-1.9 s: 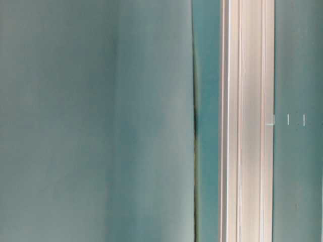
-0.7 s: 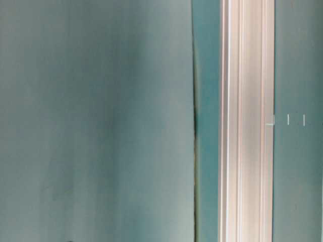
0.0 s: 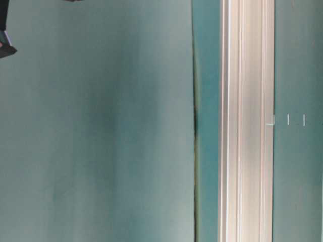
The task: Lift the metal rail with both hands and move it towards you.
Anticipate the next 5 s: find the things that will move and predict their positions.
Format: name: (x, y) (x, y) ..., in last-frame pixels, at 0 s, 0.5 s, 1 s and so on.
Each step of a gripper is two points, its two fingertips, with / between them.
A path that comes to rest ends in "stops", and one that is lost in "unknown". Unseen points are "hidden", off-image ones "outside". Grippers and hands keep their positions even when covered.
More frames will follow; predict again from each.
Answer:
silver metal rail: (246, 122) (246, 122) (246, 122) (246, 122) (246, 122) (246, 122) (246, 122) (246, 122) (246, 122) (245, 122) (205, 124)
left gripper: outside outside (154, 241)/(169, 241) (191, 234)/(210, 241) (218, 233)/(239, 241) (233, 232)/(255, 241) (240, 232)/(262, 241) (244, 229)/(266, 241) (247, 229)/(267, 239) (247, 232)/(262, 239) (206, 237)/(218, 241)
right gripper: outside (140, 2)/(154, 0) (151, 11)/(165, 0) (183, 17)/(203, 3) (212, 16)/(235, 1) (234, 19)/(260, 3) (244, 17)/(270, 2) (246, 14)/(272, 0) (249, 11)/(272, 0) (252, 7)/(269, 0) (214, 7)/(228, 0)

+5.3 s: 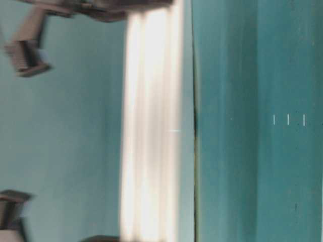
silver metal rail: (151, 125) (56, 123) (5, 121) (35, 120) (104, 117) (174, 118) (229, 120) (259, 121) (280, 122) (283, 122) (287, 122)
left gripper: (154, 241)/(164, 241) (103, 241)/(112, 241) outside outside (139, 240)/(150, 241) (180, 241)/(193, 241) (233, 241)/(249, 241) (262, 241)/(281, 241) (281, 241)/(303, 241) (284, 241)/(306, 241) (287, 241)/(309, 241)
right gripper: (161, 6)/(173, 0) (107, 0)/(116, 0) outside outside outside outside outside outside (284, 0)/(305, 0) (288, 0)/(309, 0) (291, 0)/(312, 0)

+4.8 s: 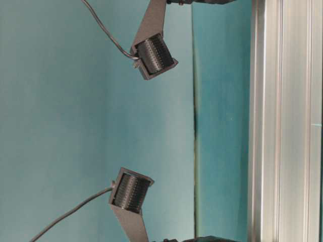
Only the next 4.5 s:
left gripper: (286, 241)/(308, 241) (289, 241)/(310, 241) (288, 241)/(310, 241) (287, 241)/(309, 241) (280, 237)/(309, 241) (257, 236)/(292, 241) (199, 237)/(225, 241) (150, 239)/(169, 241) outside outside
right gripper: (291, 0)/(312, 0) (292, 0)/(313, 0) (292, 0)/(313, 0) (287, 0)/(313, 0) (279, 0)/(313, 0) (268, 0)/(302, 0) (217, 4)/(245, 0) (139, 6)/(155, 0) (100, 0)/(111, 0) outside

